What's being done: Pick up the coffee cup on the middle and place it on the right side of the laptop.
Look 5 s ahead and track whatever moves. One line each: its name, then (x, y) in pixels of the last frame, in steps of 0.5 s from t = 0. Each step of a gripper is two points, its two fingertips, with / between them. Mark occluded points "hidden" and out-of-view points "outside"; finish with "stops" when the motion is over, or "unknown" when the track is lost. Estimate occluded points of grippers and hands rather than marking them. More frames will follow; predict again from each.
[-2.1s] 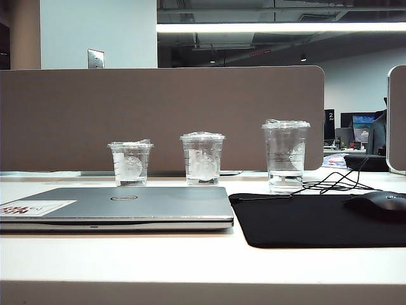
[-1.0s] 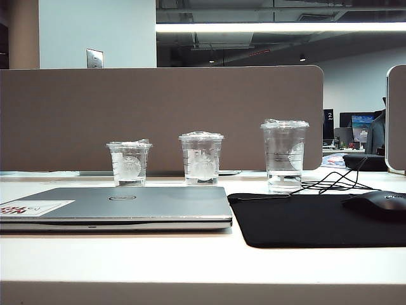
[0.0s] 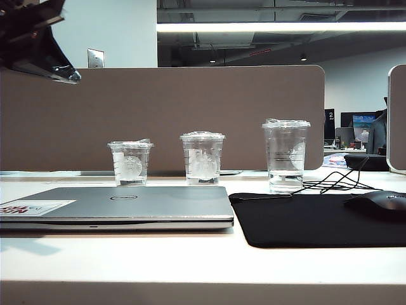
clear plastic lidded coffee cup: (202, 158) (202, 158) (202, 158) (202, 158) (202, 158) (201, 158) (199, 158) stops
robot's right gripper: outside outside (226, 26)/(247, 51) (203, 129)/(227, 132) (194, 152)/(220, 151) (192, 161)/(219, 161) (187, 159)/(213, 161) (184, 161)/(210, 163) (183, 160)/(209, 161) (184, 160)/(207, 161) (187, 159)/(204, 160)

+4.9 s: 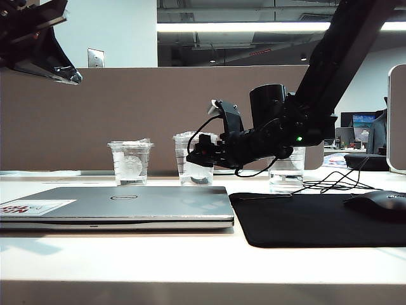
clear plastic lidded coffee cup: (195, 158) (196, 149) (195, 125) (200, 112) (213, 112) (229, 107) (252, 116) (275, 143) (276, 161) (274, 168) (272, 171)
robot's right gripper: (187, 159)/(204, 160) (188, 145)/(204, 149) (187, 117)/(203, 122) (190, 101)/(207, 106) (204, 101)/(221, 107) (220, 101)/(239, 107) (244, 111)/(265, 117) (265, 138)/(288, 143) (266, 150)/(288, 153) (264, 158)/(286, 161) (262, 166)/(286, 169)

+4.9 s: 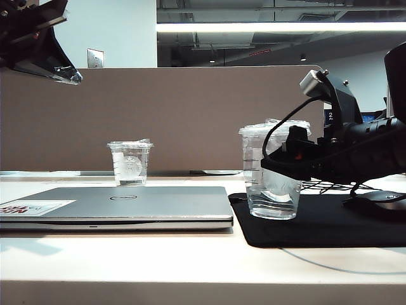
robot's left gripper: (71, 64)/(71, 64) (71, 64)/(71, 64) (69, 60)/(69, 60) (60, 35)/(60, 35) outside outside outside outside outside outside outside
robot's right gripper: (263, 166)/(285, 169) (257, 167)/(293, 172) (270, 176)/(307, 182) (294, 131)/(335, 142) (333, 94)/(333, 95) (333, 56)/(333, 56) outside (314, 7)/(314, 8) (314, 8)/(314, 8) (314, 10)/(314, 11) (313, 19)/(313, 19)

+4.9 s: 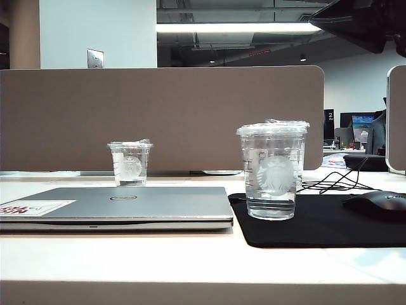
robot's right gripper: (313, 19)/(313, 19) (313, 19)/(313, 20) (313, 20)/(313, 20) (313, 20)/(313, 20) outside outside outside outside outside stops

